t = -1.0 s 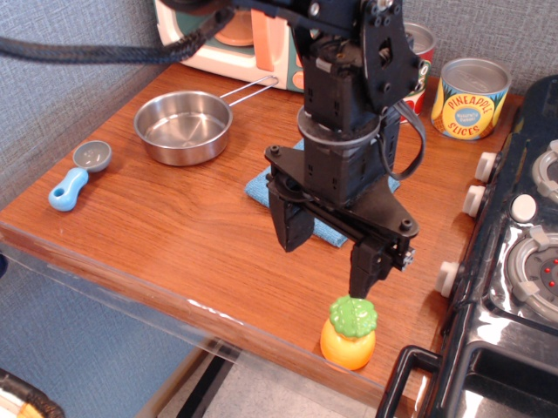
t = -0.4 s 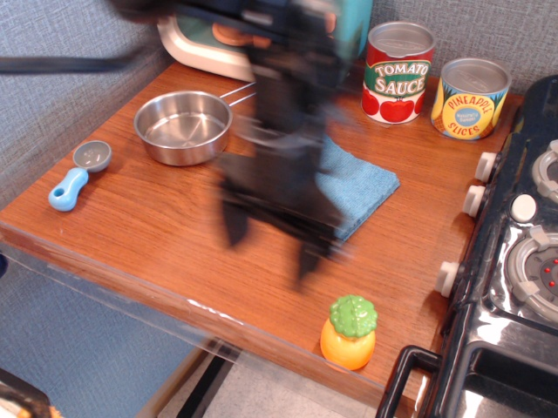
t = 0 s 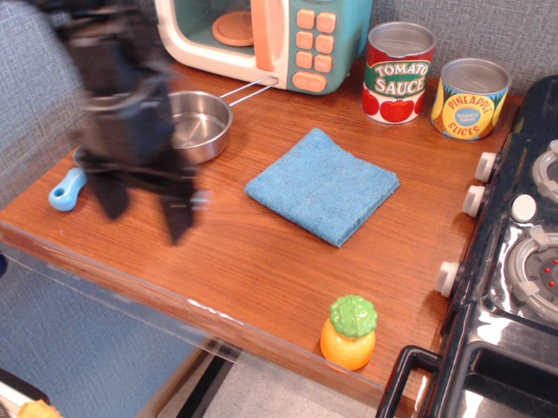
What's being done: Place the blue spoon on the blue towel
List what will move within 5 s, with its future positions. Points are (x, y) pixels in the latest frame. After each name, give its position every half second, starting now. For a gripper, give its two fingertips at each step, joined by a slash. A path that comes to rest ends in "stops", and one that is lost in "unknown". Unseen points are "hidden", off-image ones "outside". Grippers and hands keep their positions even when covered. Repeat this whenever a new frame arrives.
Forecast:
blue-handled gray spoon: (80, 173) (80, 173) (79, 172) (79, 172) (79, 172) (79, 172) (84, 179) (159, 139) (330, 145) (332, 174) (328, 175)
black robot gripper: (114, 218)/(176, 242) (67, 202)/(114, 222) (47, 179)/(87, 201) (40, 186)/(83, 208) (29, 200)/(76, 220) (42, 205)/(69, 216) (48, 212)/(73, 222) (122, 172)/(151, 186) (290, 173)/(316, 192) (296, 197)/(324, 218) (278, 199)/(323, 230)

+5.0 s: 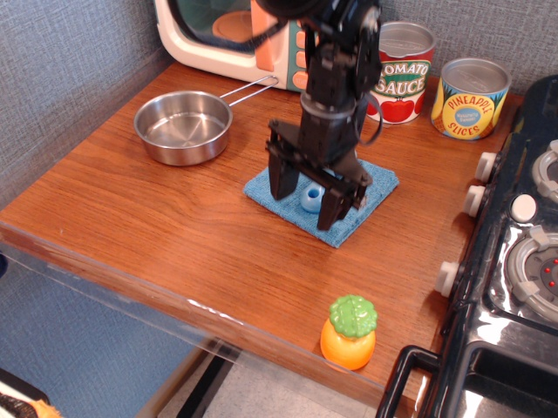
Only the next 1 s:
black robot gripper: (278, 199)/(323, 230) (248, 191)/(301, 226) (194, 208)/(250, 245)

